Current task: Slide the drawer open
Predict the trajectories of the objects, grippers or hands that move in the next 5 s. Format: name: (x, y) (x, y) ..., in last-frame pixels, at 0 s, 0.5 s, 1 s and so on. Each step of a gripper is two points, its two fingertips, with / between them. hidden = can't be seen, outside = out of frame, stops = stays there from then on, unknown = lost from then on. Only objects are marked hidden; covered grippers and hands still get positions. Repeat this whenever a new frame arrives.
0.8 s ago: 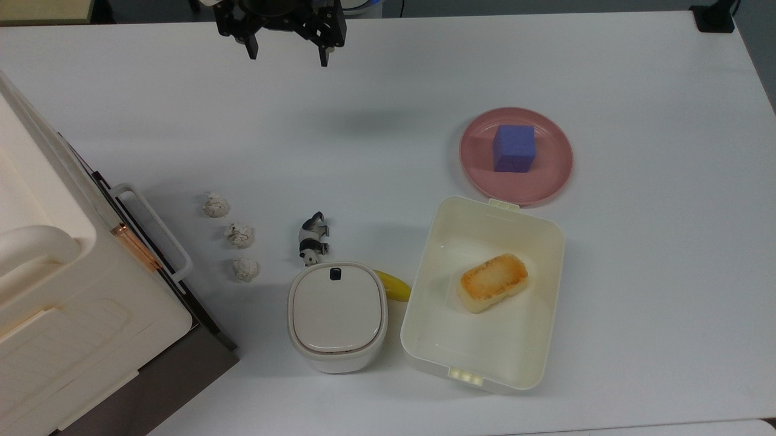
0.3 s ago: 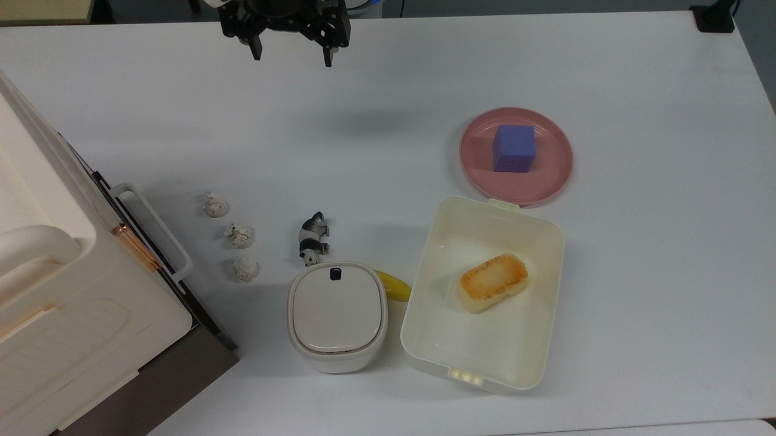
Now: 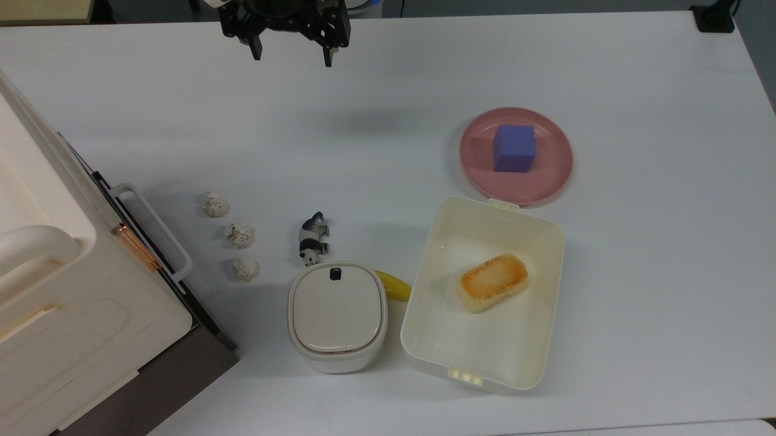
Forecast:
wooden drawer with white handle: (82, 270) (82, 270) (82, 270) (82, 270) (82, 270) (82, 270) (82, 270) (86, 267) (150, 240) (204, 216) (212, 215)
small white lidded bin: (338, 316) (338, 316) (338, 316) (338, 316) (338, 316) (338, 316) (338, 316) (338, 316) (344, 316) (367, 317) (371, 317)
large cream storage box: (51, 274) (51, 274) (51, 274) (51, 274) (51, 274) (51, 274) (51, 274) (51, 274) (60, 271) (66, 269) (67, 269)
dark brown cabinet: (75, 308) (75, 308) (75, 308) (75, 308) (75, 308) (75, 308) (75, 308) (75, 308) (85, 306) (90, 304) (91, 304)
gripper: (262, 57)/(326, 62) (262, 59)/(326, 65) (265, 82)/(329, 88) (249, 121)/(316, 120) (146, 134)/(221, 137) (152, 210)/(213, 209) (132, 219)/(187, 219) (158, 230)/(173, 229) (211, 207)/(223, 206) (293, 175)/(308, 172) (282, 159)/(343, 154)

